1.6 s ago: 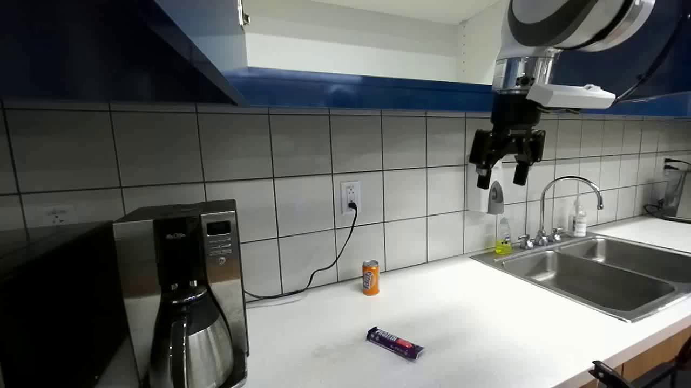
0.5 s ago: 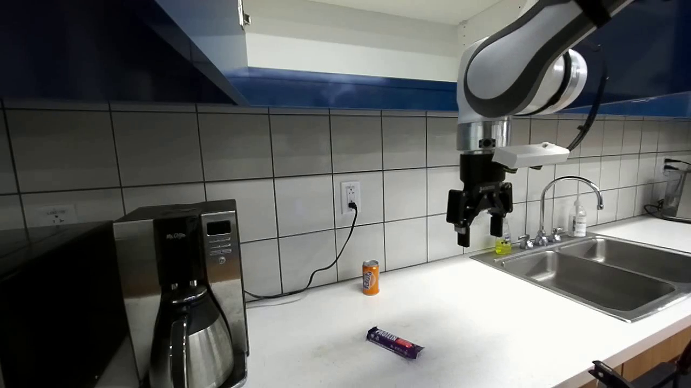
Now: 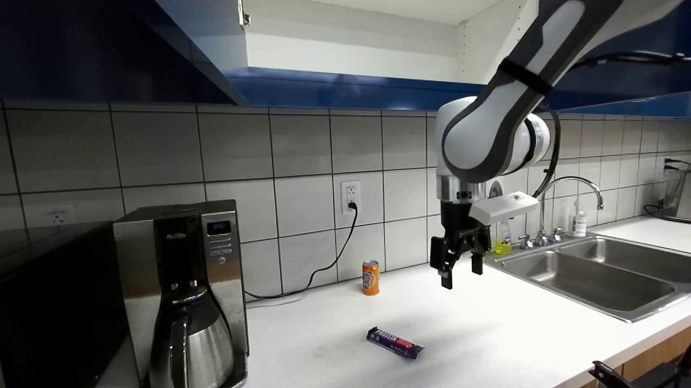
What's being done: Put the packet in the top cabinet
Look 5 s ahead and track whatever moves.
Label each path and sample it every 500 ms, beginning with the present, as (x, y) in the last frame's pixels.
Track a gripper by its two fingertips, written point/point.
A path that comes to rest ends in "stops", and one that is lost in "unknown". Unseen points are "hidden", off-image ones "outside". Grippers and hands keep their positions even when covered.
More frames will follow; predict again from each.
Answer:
purple snack packet: (394, 344) (394, 344) (394, 344) (394, 344) (394, 344) (394, 344) (394, 344) (395, 346) (395, 344) (403, 323) (413, 295)
gripper: (475, 272)/(449, 286) (456, 293)/(431, 309) (430, 301)/(406, 317) (415, 318)/(391, 337) (410, 332)/(385, 350) (406, 335)/(380, 352) (404, 335)/(378, 351) (395, 339)/(379, 349) (392, 340)/(381, 347) (394, 322)/(383, 328) (406, 291)/(394, 299)

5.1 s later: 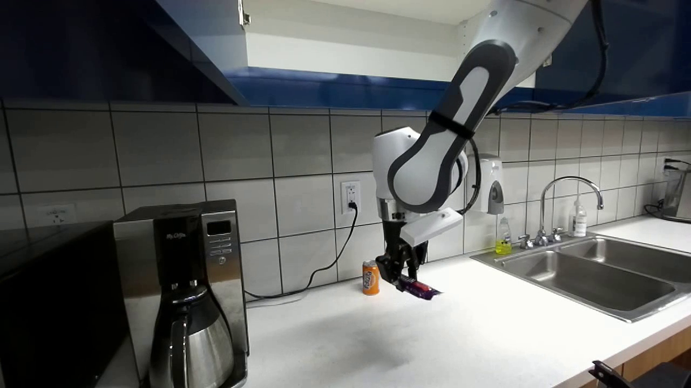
purple snack packet: (416, 288) (444, 258) (453, 189) (448, 101) (435, 29) (418, 16) (408, 32) (399, 48) (398, 58) (397, 68) (398, 71)
gripper: (411, 283)/(400, 291) (439, 257)/(427, 265) (452, 195)/(439, 201) (442, 89)/(426, 92) (434, 19)/(418, 20) (418, 14)/(402, 14) (407, 30)/(392, 31) (402, 52)/(388, 53) (402, 62)/(389, 63) (403, 72)/(389, 73) (400, 79)/(387, 81)

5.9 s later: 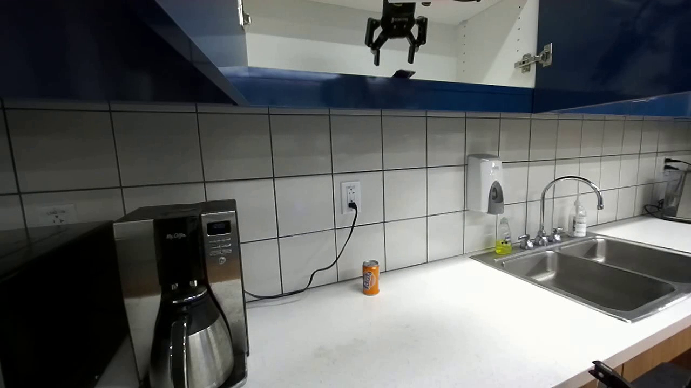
gripper: (409, 62)/(379, 65) (416, 41)/(384, 43) (433, 22)/(398, 23) (457, 31)/(420, 31) (468, 63)/(430, 64) (478, 85)/(439, 87) (488, 104)/(450, 107) (496, 130)/(459, 136) (501, 151)/(464, 157) (498, 174)/(463, 180) (502, 198)/(467, 205)

